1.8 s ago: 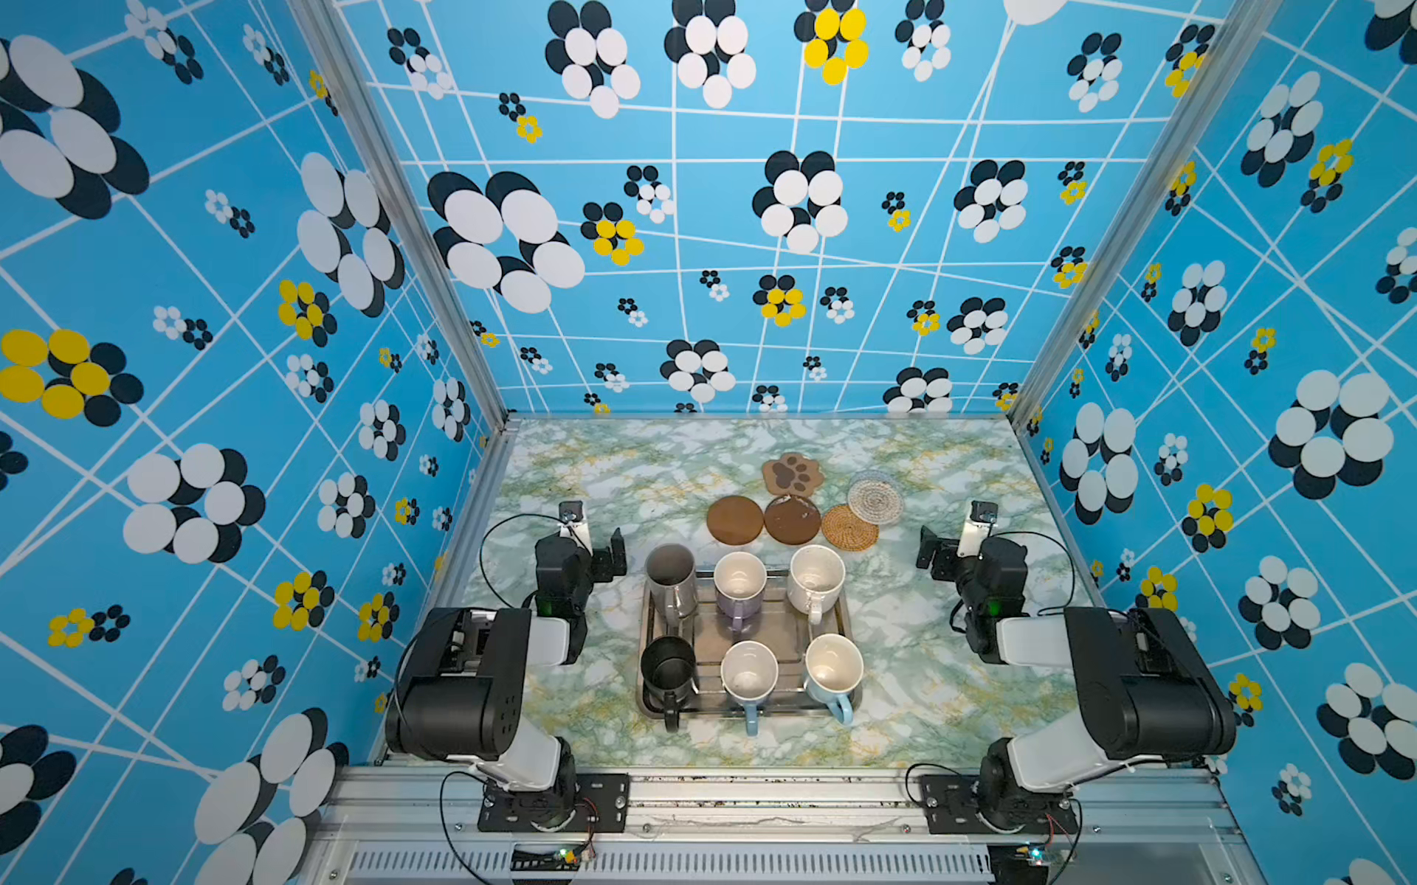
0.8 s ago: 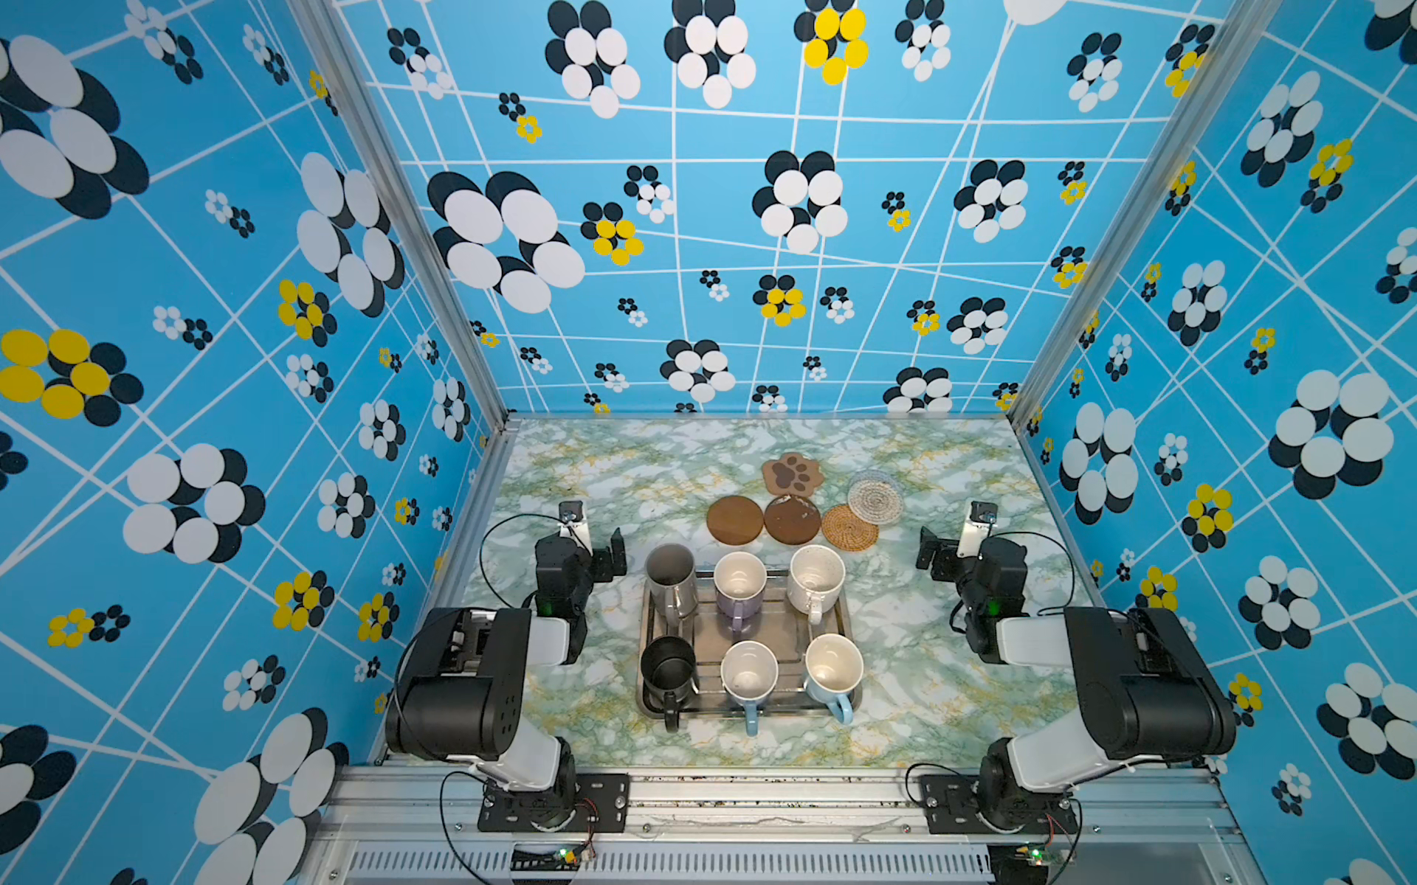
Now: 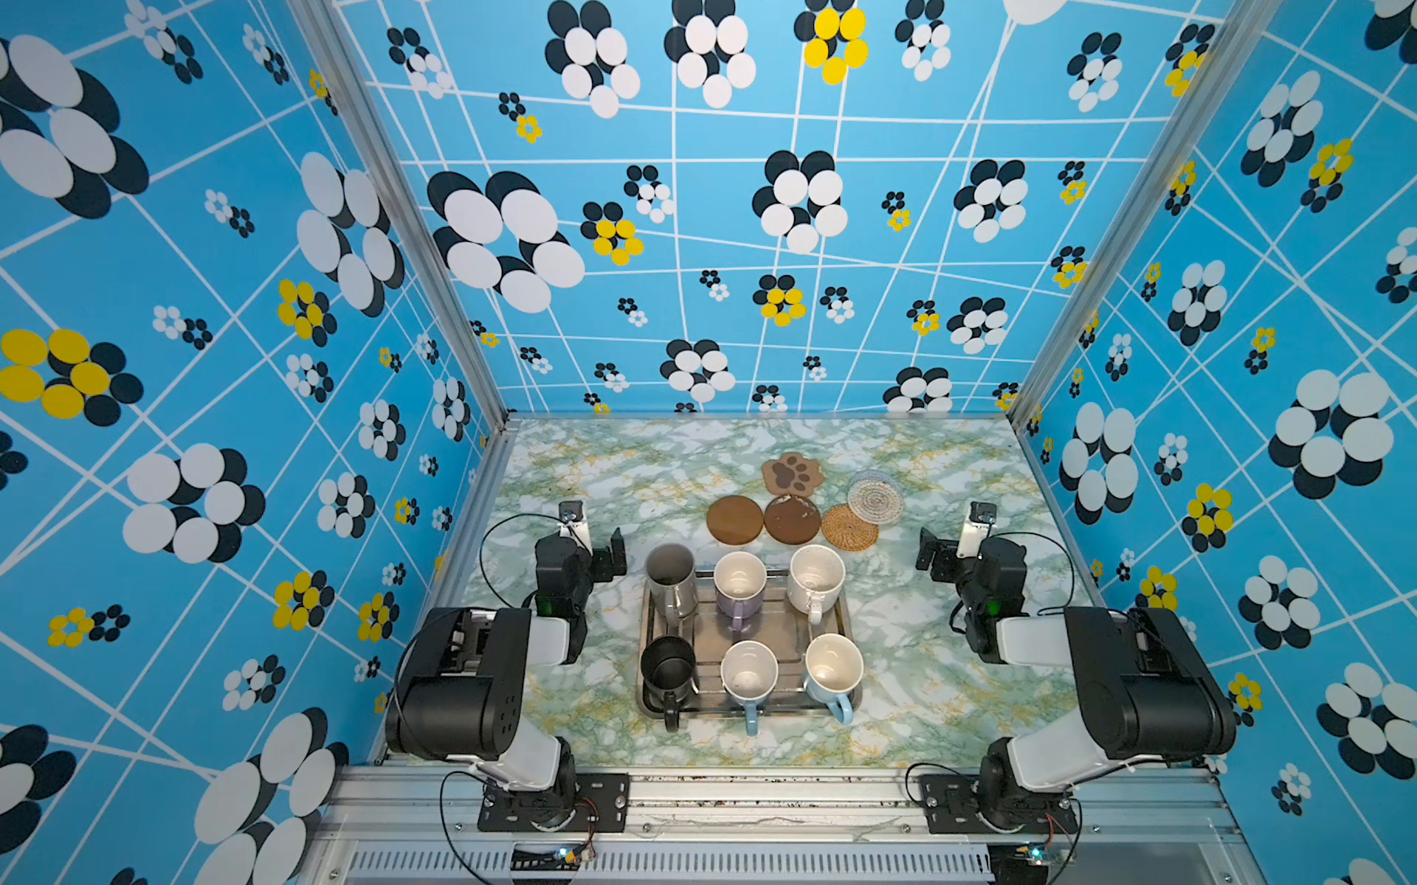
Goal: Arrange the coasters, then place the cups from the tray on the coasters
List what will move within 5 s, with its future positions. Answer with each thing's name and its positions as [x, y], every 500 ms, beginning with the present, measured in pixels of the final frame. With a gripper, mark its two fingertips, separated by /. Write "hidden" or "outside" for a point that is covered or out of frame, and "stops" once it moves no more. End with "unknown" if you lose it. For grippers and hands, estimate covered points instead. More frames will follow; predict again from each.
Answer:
whitish woven round coaster: [875, 502] [875, 502] [875, 502] [875, 502] [875, 502] [874, 502] [872, 501] [871, 500] [887, 485] [923, 492] [937, 515]
robot's left gripper: [567, 533]/[620, 532] [560, 493]/[610, 491] [606, 478]/[650, 477] [656, 490]/[700, 496] [669, 491]/[713, 500] stops
robot's right gripper: [923, 531]/[976, 536] [938, 489]/[989, 497] [925, 469]/[963, 479] [898, 484]/[926, 496] [888, 498]/[910, 510] [890, 501]/[907, 512] [891, 506]/[896, 510] [892, 504]/[893, 505] [903, 482]/[904, 484] [960, 498]/[961, 499] [960, 524]/[961, 525]

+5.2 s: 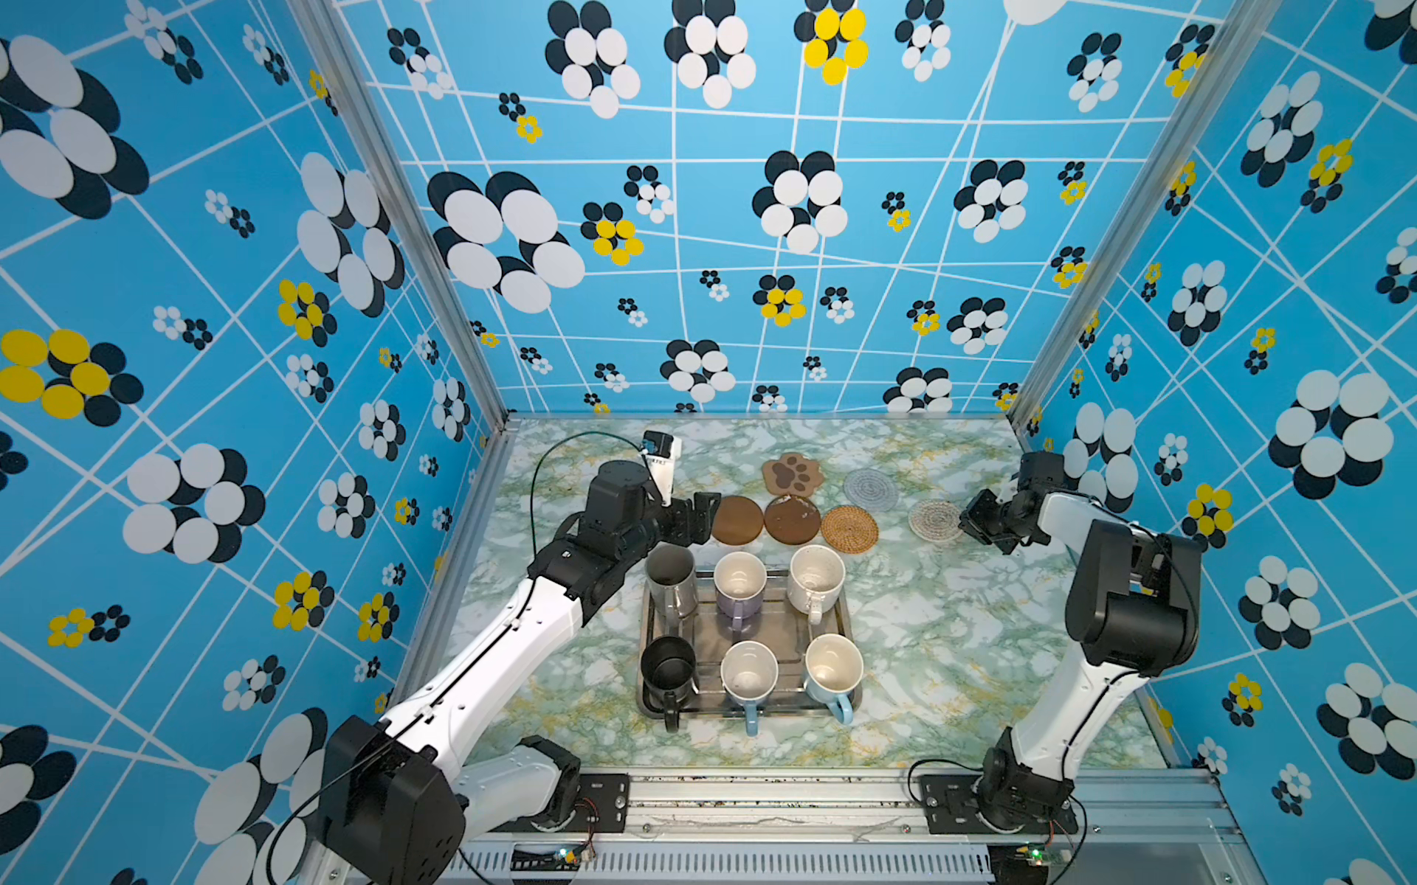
medium brown round wooden coaster: [735, 520] [735, 520] [735, 520] [735, 520] [735, 520] [735, 520] [735, 520] [733, 519] [701, 507] [679, 499] [666, 498]
robot's left gripper: [674, 489]/[720, 498] [674, 489]/[720, 498] [697, 444]/[743, 453] [727, 489]/[765, 508] [718, 498]/[754, 520] [721, 508]/[757, 531] [734, 516]/[770, 539] [725, 511]/[761, 533] [698, 501]/[732, 519] [673, 496]/[708, 510] [652, 504]/[688, 510]
robot's right gripper: [961, 525]/[962, 527] [955, 522]/[973, 538] [933, 491]/[953, 507] [925, 499]/[949, 518] [903, 471]/[927, 491] [878, 466]/[901, 484] [868, 463]/[890, 481] stops

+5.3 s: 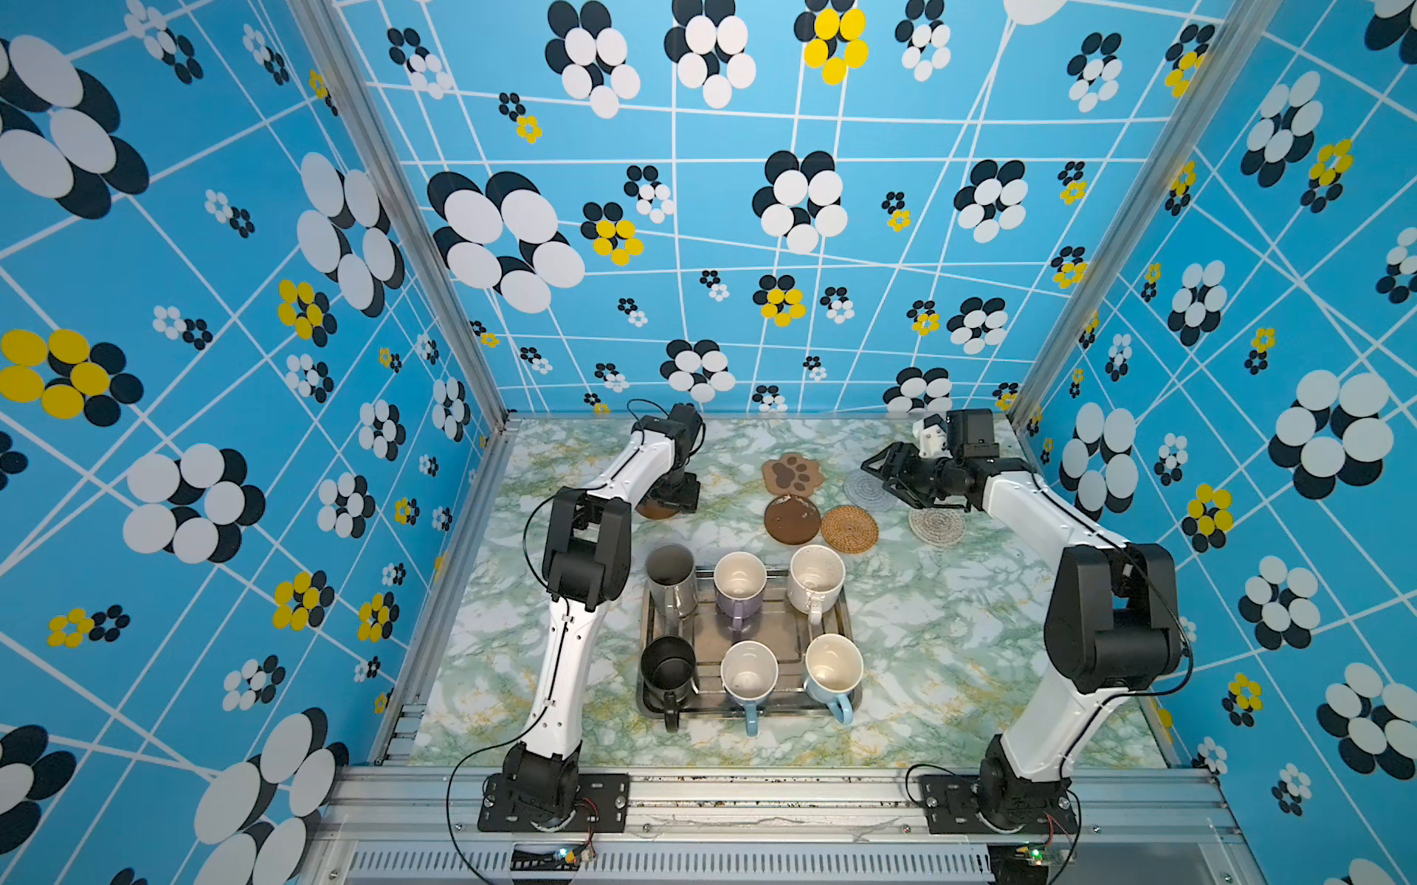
dark brown round wooden coaster: [793, 520] [793, 520] [793, 520] [793, 520] [793, 520] [793, 520] [793, 520] [793, 520] [789, 520] [774, 518] [748, 515]
tan rattan round coaster: [850, 527] [850, 527] [850, 527] [850, 527] [850, 527] [850, 527] [850, 527] [850, 527] [845, 528] [831, 527] [804, 520]
robot's left gripper: [648, 505]/[686, 511] [669, 466]/[709, 473] [658, 483]/[696, 490] [645, 489]/[684, 496] [640, 487]/[679, 494] [665, 452]/[707, 460] [692, 470]/[733, 475] [695, 478]/[737, 483] stops
robot's right gripper: [863, 466]/[882, 484] [860, 464]/[880, 483] [849, 466]/[869, 484] [815, 475]/[834, 491] [810, 489]/[827, 502] [802, 505]/[819, 514] [801, 510]/[816, 518] [786, 511]/[798, 518] [815, 513]/[830, 519] [808, 519]/[822, 525] [777, 512]/[789, 517]

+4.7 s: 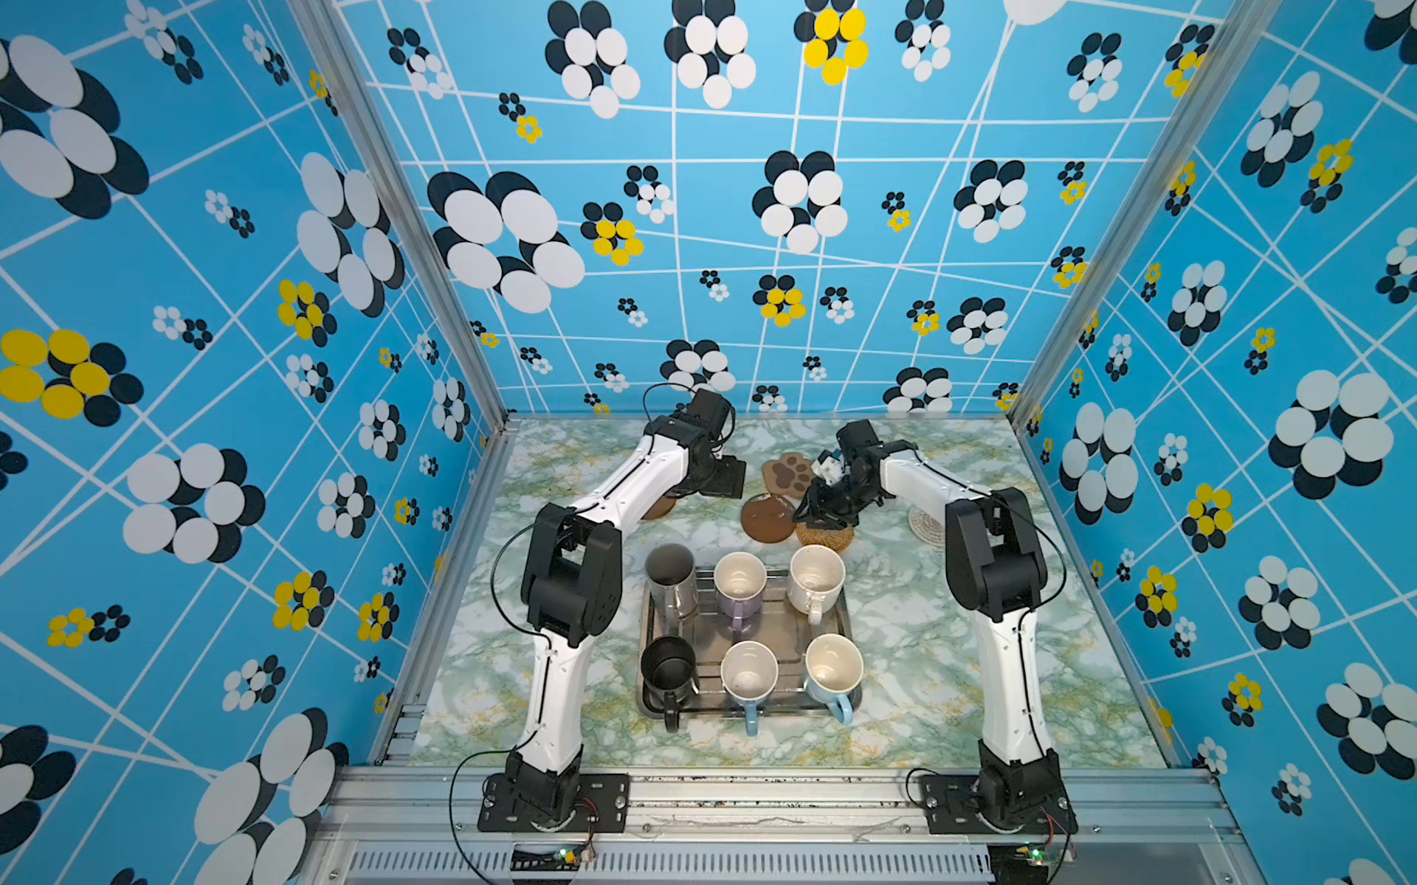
dark brown round wooden coaster: [768, 518] [737, 514] [711, 511] [707, 511] stops
tan rattan round coaster: [826, 527] [793, 516] [766, 509] [778, 512] [800, 514] [808, 518] [822, 520] stops
robot's left gripper: [699, 486]/[741, 489] [698, 491]/[739, 494] [706, 494]/[742, 496] [704, 508]/[740, 513] [703, 506]/[737, 518] [700, 499]/[732, 513] [699, 491]/[729, 506] [702, 474]/[737, 489] [726, 467]/[762, 475] stops
robot's right gripper: [794, 520]/[807, 526] [766, 507]/[777, 512] [740, 497]/[749, 502] [745, 501]/[754, 506] [776, 500]/[785, 506] [783, 507]/[792, 513] [798, 507]/[807, 513] [806, 475]/[817, 483] [808, 444]/[826, 454] [808, 430]/[822, 444] [794, 435]/[803, 448]

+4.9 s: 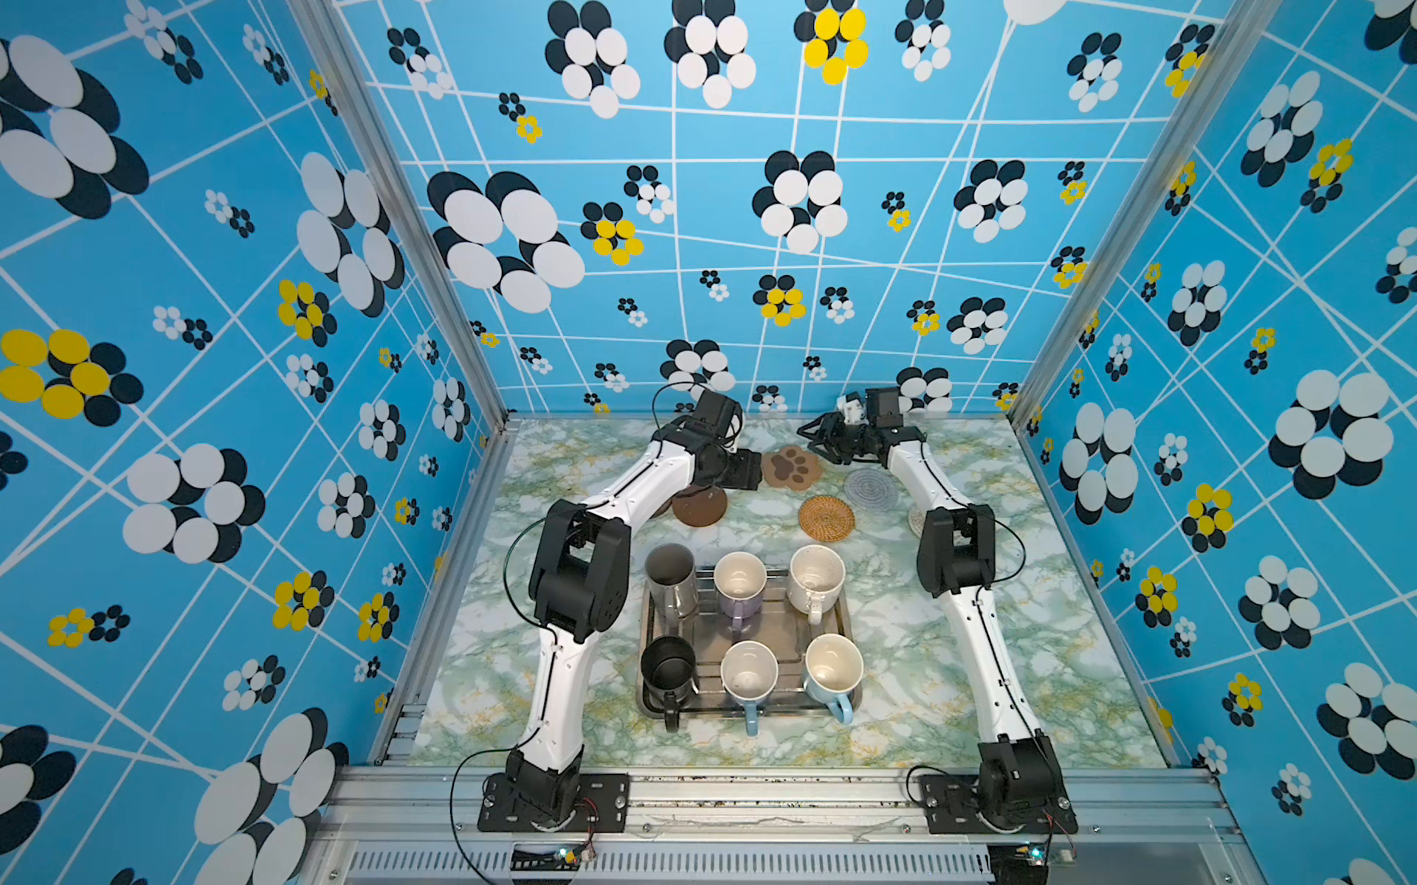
paw-shaped cork coaster: [790, 467] [769, 481] [759, 491] stops
robot's left gripper: [726, 474]/[762, 477] [724, 468]/[759, 469] [722, 478]/[757, 479] [716, 479]/[751, 480] [657, 443]/[696, 442] [646, 457]/[681, 462] [637, 463]/[672, 468] [631, 473]/[664, 478] [632, 474]/[666, 478] [634, 459]/[670, 462] [641, 459]/[678, 463]
robot's right gripper: [798, 430]/[808, 444] [778, 457]/[787, 466] [771, 482]/[781, 489] [771, 491]/[779, 498] [769, 493]/[779, 500] [780, 484]/[792, 491] [781, 474]/[792, 480] [760, 438]/[768, 444] [757, 448]/[764, 455] [758, 456]/[765, 463] [759, 468]/[766, 474]

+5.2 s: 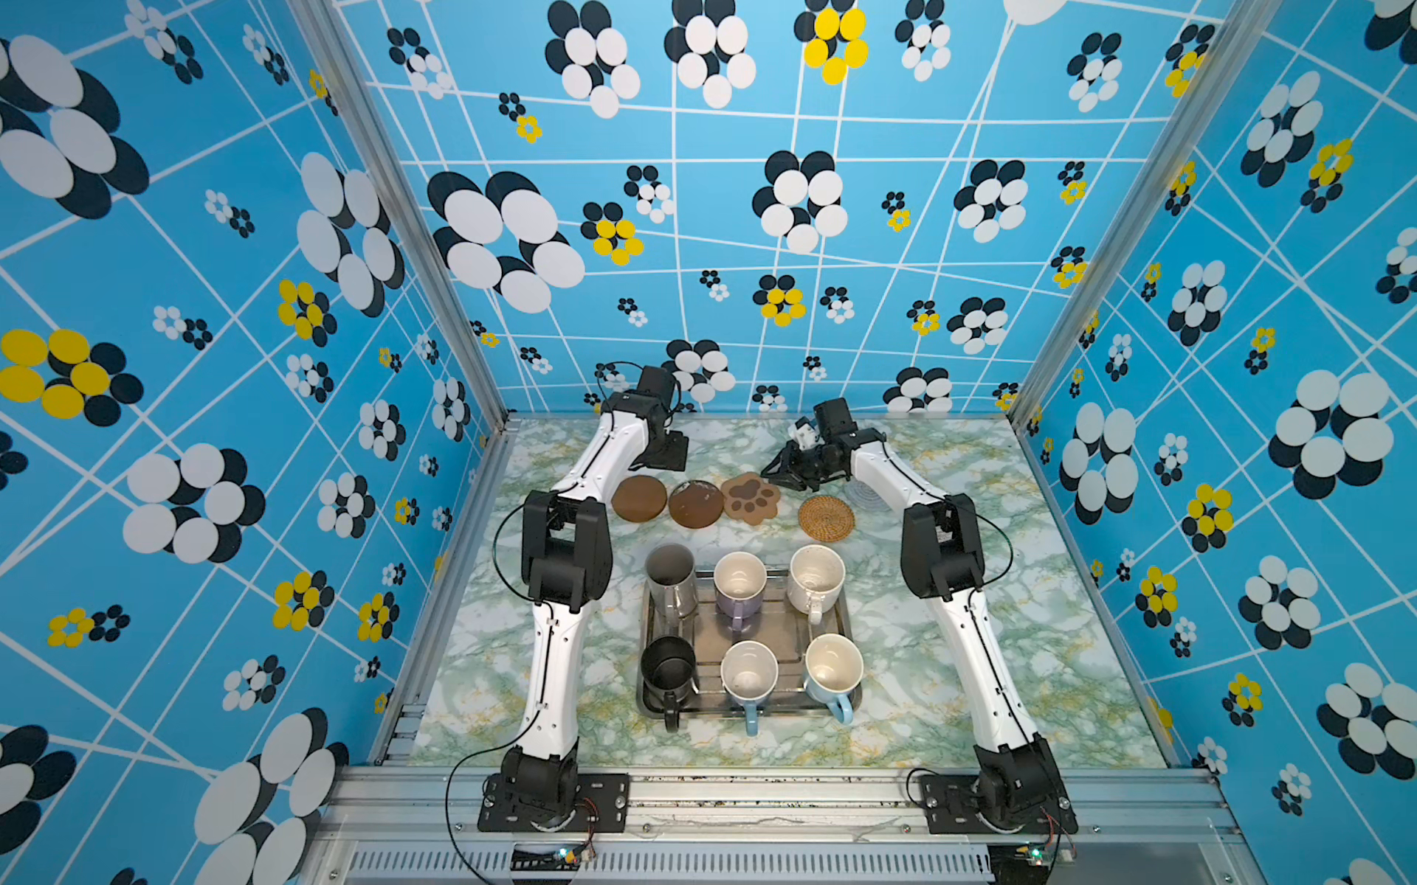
robot's left gripper: [642, 460]/[679, 463] [649, 461]/[686, 465] [677, 464]/[710, 469] [726, 491]/[732, 492] [735, 514]/[736, 514] [734, 524]/[735, 524] [734, 518]/[735, 518] [732, 516]/[733, 516] [727, 504]/[728, 504] [716, 466]/[717, 466] [678, 462]/[683, 462]
robot's right gripper: [762, 475]/[769, 481] [769, 484]/[777, 490] [784, 491]/[793, 495] [786, 493]/[787, 493] [774, 477]/[774, 478] [771, 485]/[772, 486] [775, 488]/[776, 488] [775, 488]/[776, 488] [776, 486]/[776, 487] [814, 459]/[816, 460] [844, 515]/[858, 520]

